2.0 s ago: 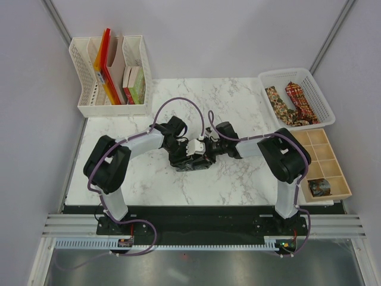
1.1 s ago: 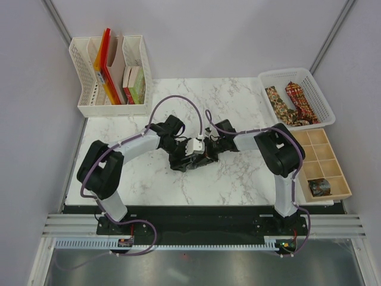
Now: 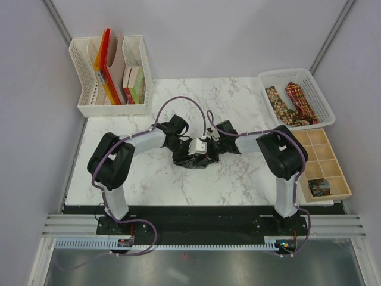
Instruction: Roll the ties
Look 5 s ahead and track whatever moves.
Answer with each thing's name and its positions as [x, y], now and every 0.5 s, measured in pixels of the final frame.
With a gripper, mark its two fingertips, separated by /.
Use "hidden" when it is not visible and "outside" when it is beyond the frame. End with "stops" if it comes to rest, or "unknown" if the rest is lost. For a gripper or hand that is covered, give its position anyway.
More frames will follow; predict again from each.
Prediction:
robot's left gripper: [188, 158]/[188, 167] [189, 160]/[188, 168] [182, 156]/[180, 171] [185, 156]/[184, 171] [191, 157]/[191, 168] [194, 160]/[194, 166] [194, 161]/[195, 167] [195, 161]/[195, 167] [195, 160]/[195, 168] [196, 159]/[197, 168] [201, 156]/[202, 166]
robot's right gripper: [195, 164]/[195, 164] [196, 165]/[196, 165] [196, 165]/[196, 165] [196, 166]/[196, 166] [195, 166]/[195, 166] [195, 165]/[195, 165] [200, 157]/[204, 161] [197, 158]/[200, 161] [199, 160]/[199, 160] [201, 161]/[201, 161] [204, 162]/[204, 162]

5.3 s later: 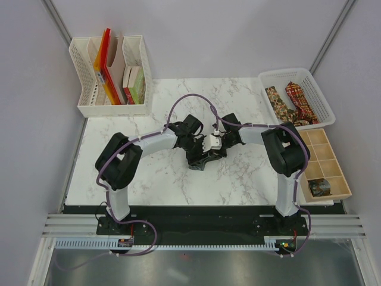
blue-grey patterned tie: [197, 163] [197, 163] [196, 163] [196, 163] [196, 163] [196, 163] [196, 162] [197, 161] [205, 157] [231, 144] [270, 130]
robot's left gripper: [201, 157]/[202, 167] [196, 158]/[196, 170] [195, 159]/[196, 169] [195, 159]/[195, 168] [195, 159]/[196, 168] [194, 159]/[195, 168] [194, 159]/[194, 168] [192, 157]/[193, 167] [182, 148]/[186, 163] [180, 143]/[185, 159] [181, 144]/[186, 160]
robot's right gripper: [205, 162]/[205, 162] [205, 161]/[205, 161] [204, 160]/[205, 161] [205, 153]/[216, 158] [201, 153]/[213, 161] [197, 157]/[206, 161] [200, 158]/[200, 158] [200, 155]/[200, 155] [207, 154]/[207, 154] [229, 142]/[229, 142] [284, 125]/[284, 125]

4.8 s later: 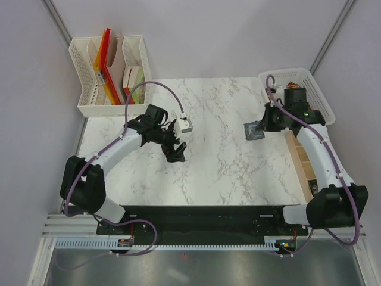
blue-grey patterned tie: [254, 131] [282, 134] [305, 142] [322, 150] [316, 157] [312, 159] [310, 150] [309, 145] [309, 150] [308, 151] [306, 153]
robot's left gripper: [180, 144]/[185, 160] [183, 145]/[187, 161] [187, 149]/[190, 165] [192, 147]/[195, 163] [195, 149]/[198, 164] stops
robot's right gripper: [259, 128]/[259, 128] [302, 129]/[302, 129] [322, 143]/[322, 143] [324, 145]/[324, 145] [315, 157]/[315, 157] [313, 157]/[313, 157] [312, 139]/[312, 139] [310, 143]/[310, 143] [311, 146]/[311, 146] [306, 145]/[306, 145] [302, 153]/[302, 153]

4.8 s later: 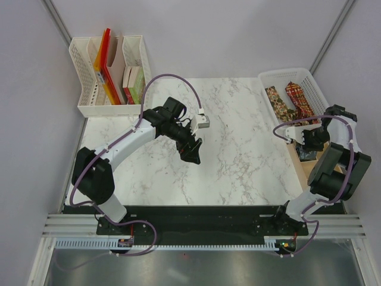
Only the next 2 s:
robot's left gripper: [196, 148]/[200, 162] [196, 148]/[200, 162] [196, 148]/[200, 162] [184, 137]/[192, 150] [156, 131]/[169, 140]
robot's right gripper: [304, 150]/[304, 150] [302, 155]/[302, 151] [304, 154]/[303, 138] [287, 132]/[286, 111] [242, 130]/[257, 118]

